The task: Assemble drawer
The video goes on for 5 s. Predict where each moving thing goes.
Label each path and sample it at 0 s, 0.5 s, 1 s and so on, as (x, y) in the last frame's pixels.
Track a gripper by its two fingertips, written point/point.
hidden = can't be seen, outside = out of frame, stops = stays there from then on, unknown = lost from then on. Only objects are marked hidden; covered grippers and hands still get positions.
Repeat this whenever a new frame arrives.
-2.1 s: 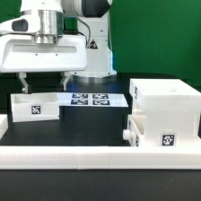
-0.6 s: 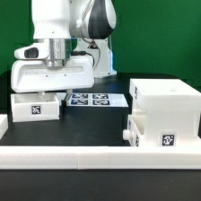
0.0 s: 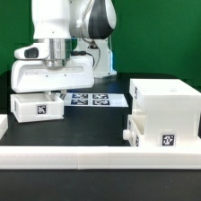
white drawer tray with knob: (37, 107) (52, 99) (64, 96) (68, 97) (82, 101) (94, 105) (103, 108) (110, 110) (113, 113) stops
gripper: (53, 108)/(55, 108) (68, 99)/(70, 99) (79, 95)/(81, 95) (79, 96)/(80, 96) (85, 100)/(86, 100) (88, 103)/(88, 102) (99, 106)/(99, 105) (101, 109)/(101, 108) (103, 110)/(103, 109) stops

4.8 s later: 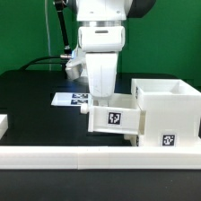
white drawer tray with knob: (114, 113) (116, 114) (118, 114) (118, 114) (118, 114) (119, 114) (119, 114) (119, 114) (118, 114) (120, 114) (122, 114)
gripper: (103, 109)/(103, 109) (103, 109)/(103, 109) (106, 110)/(106, 109) (106, 110)/(106, 109) (105, 110)/(105, 110) (106, 111)/(106, 110) (107, 111)/(107, 111) (107, 111)/(107, 110) (106, 111)/(106, 110) (104, 112)/(104, 111) (105, 112)/(105, 112)

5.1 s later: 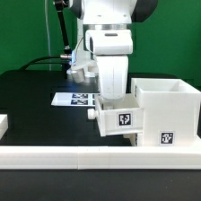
white drawer tray with knob: (122, 114) (123, 115) (123, 115) (123, 115) (123, 115) (125, 115) (135, 115) (144, 115) (150, 115) (157, 113) (158, 114)
gripper: (106, 112)/(106, 112) (111, 112)/(111, 112) (112, 113)/(110, 107) (106, 91)/(104, 83) (74, 95)/(72, 86) (90, 110)/(86, 98) (106, 112)/(103, 100) (112, 116)/(108, 104) (117, 118)/(108, 105) (130, 117)/(121, 101) (126, 119)/(118, 104)

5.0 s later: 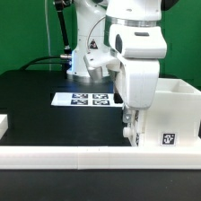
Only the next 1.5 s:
gripper: (126, 119)/(118, 104) (131, 119)/(122, 103) (130, 115)/(122, 98) (94, 106)/(90, 93)

